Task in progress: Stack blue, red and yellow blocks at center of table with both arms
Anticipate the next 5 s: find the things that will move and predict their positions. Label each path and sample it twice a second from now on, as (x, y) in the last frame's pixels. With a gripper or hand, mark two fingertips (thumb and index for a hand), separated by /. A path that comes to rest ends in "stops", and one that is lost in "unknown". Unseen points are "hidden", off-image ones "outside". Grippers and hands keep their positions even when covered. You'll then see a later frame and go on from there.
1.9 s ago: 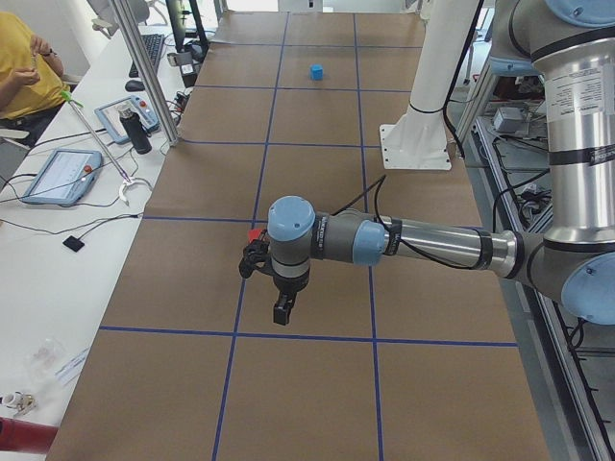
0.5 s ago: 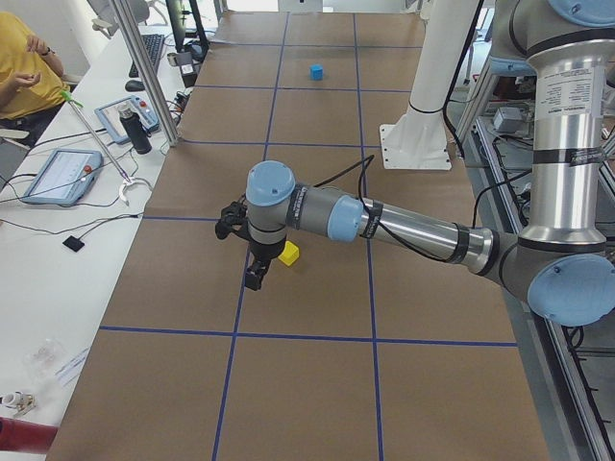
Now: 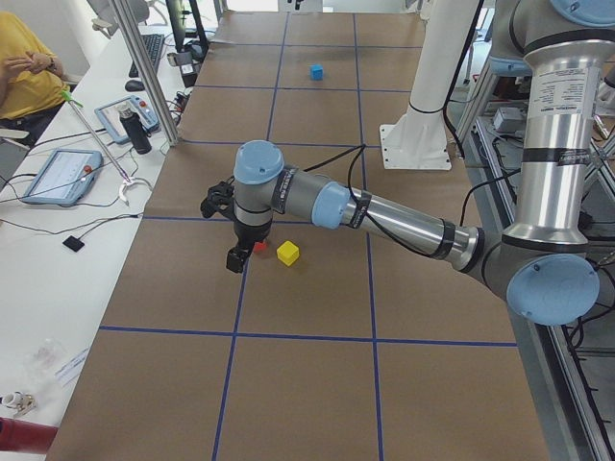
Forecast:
blue block: (316, 72) (316, 72) (316, 72) (316, 72) (316, 72) (315, 73) (303, 81) (291, 90) (283, 111) (282, 129) (285, 133)
robot's right gripper: (297, 13)/(290, 7) (298, 42)/(292, 36) (307, 63)/(302, 56) (317, 70)/(312, 63) (321, 74)/(316, 67) (320, 77)/(316, 71) (312, 80)/(308, 76) (294, 89)/(292, 83) (282, 115)/(282, 109) (287, 137)/(288, 130) (291, 142)/(292, 134)

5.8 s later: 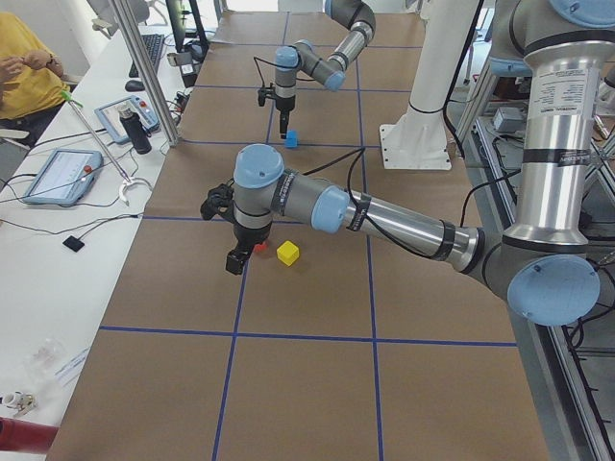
red block: (257, 240) (257, 240) (257, 240) (257, 240) (257, 240) (257, 239) (257, 237) (252, 204) (248, 170) (263, 145) (277, 124)
hand on the left: (16, 58)/(24, 61) (14, 65)/(20, 70) (12, 72)/(15, 78) (12, 74)/(15, 80) (12, 74)/(15, 80) (12, 74)/(15, 80) (12, 74)/(15, 80) (10, 56)/(9, 55) (8, 39)/(4, 31) (19, 50)/(20, 48) (28, 59)/(34, 62)
robot's left gripper: (238, 270)/(258, 244) (231, 254)/(253, 230) (247, 236)/(265, 213) (263, 231)/(271, 208) (256, 237)/(259, 216) (252, 248)/(255, 227) (260, 250)/(263, 230) (259, 234)/(262, 222) (254, 185)/(257, 175) (274, 146)/(275, 137) (285, 135)/(286, 127)
robot's right gripper: (282, 137)/(283, 124) (255, 104)/(257, 93) (249, 62)/(248, 52) (259, 33)/(254, 24) (269, 21)/(265, 13) (275, 15)/(272, 7) (276, 14)/(272, 7) (276, 15)/(272, 7) (284, 18)/(281, 11) (292, 16)/(290, 7) (295, 16)/(292, 7)

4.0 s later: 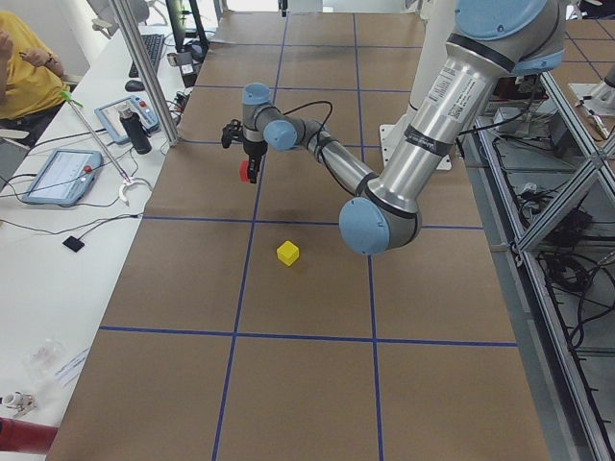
red block: (247, 171) (262, 146) (277, 124) (282, 125) (287, 126) (289, 127) stops
hand on the left: (8, 38)/(3, 31) (18, 49)/(19, 47) (28, 59)/(34, 62) (25, 57)/(33, 60) (23, 55)/(31, 58) (23, 53)/(30, 55) (24, 52)/(31, 55) (25, 54)/(33, 58) (26, 56)/(34, 60) (24, 53)/(32, 56) (24, 52)/(32, 55)
robot's left gripper: (254, 187)/(257, 177) (273, 148)/(275, 139) (285, 135)/(286, 127) (290, 136)/(291, 128) (293, 137)/(295, 129) (294, 137)/(296, 130) (295, 137)/(296, 130) (296, 137)/(297, 130) (296, 137)/(297, 130) (295, 138)/(297, 128) (293, 133)/(296, 119)
robot's right gripper: (284, 18)/(281, 11) (292, 16)/(289, 7) stops

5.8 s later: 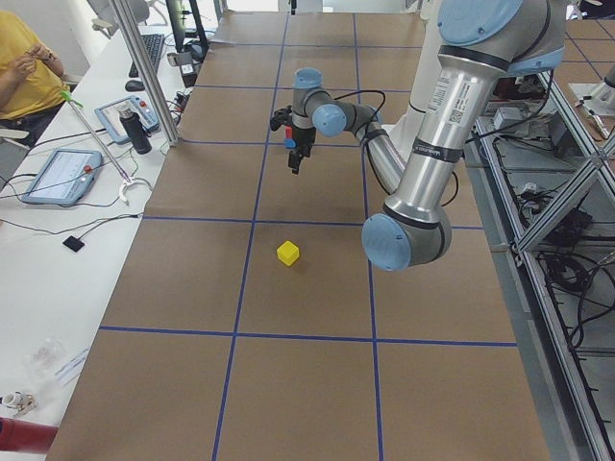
yellow block: (287, 253) (287, 253) (287, 253) (287, 253) (288, 253) (288, 253) (289, 254) (289, 254) (289, 250) (290, 238) (291, 227)
robot's left gripper: (295, 174)/(307, 159) (292, 220)/(308, 205) (289, 247)/(306, 231) (282, 256)/(300, 238) (271, 257)/(288, 239) (269, 259)/(285, 241) (270, 258)/(287, 240) (275, 256)/(290, 237) (279, 262)/(294, 243) (281, 262)/(294, 245) (284, 239)/(293, 228)

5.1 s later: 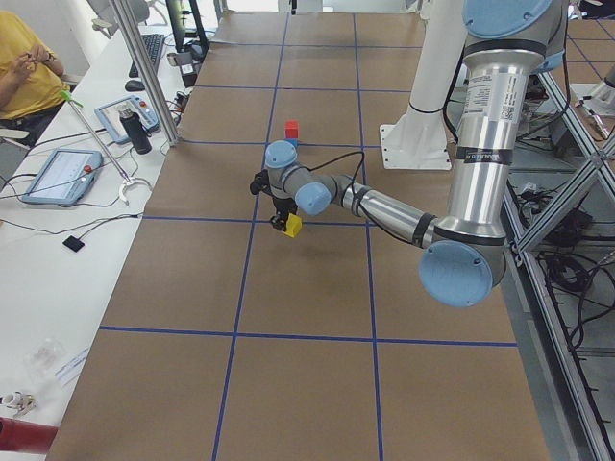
yellow block: (291, 225) (293, 177) (294, 129) (294, 109) (291, 114) (289, 118) stops
robot's left gripper: (284, 233)/(292, 222) (282, 168)/(286, 157) (291, 120)/(291, 111) (291, 117)/(291, 109) (288, 122)/(288, 114) (287, 124)/(286, 116) (288, 124)/(288, 116) (289, 125)/(289, 117) (289, 125)/(289, 117) (291, 125)/(291, 116) (292, 124)/(293, 111)

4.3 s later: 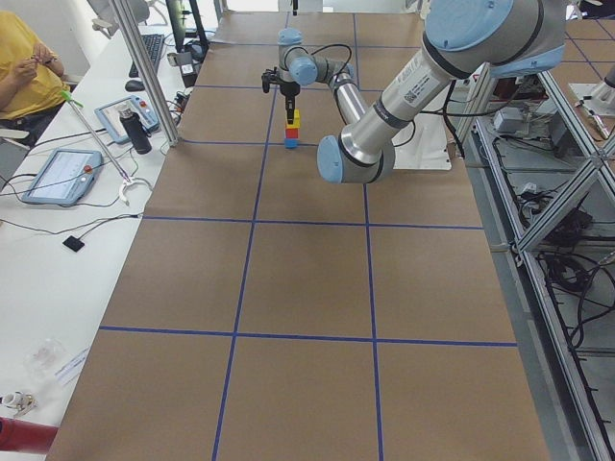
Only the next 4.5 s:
robot's left gripper: (290, 125)/(290, 117) (292, 125)/(292, 115) (295, 121)/(297, 106) (290, 142)/(299, 126) (262, 215)/(279, 194) (271, 304)/(285, 273) (288, 327)/(300, 293) (299, 330)/(307, 295) (296, 335)/(304, 300) (293, 330)/(302, 296)

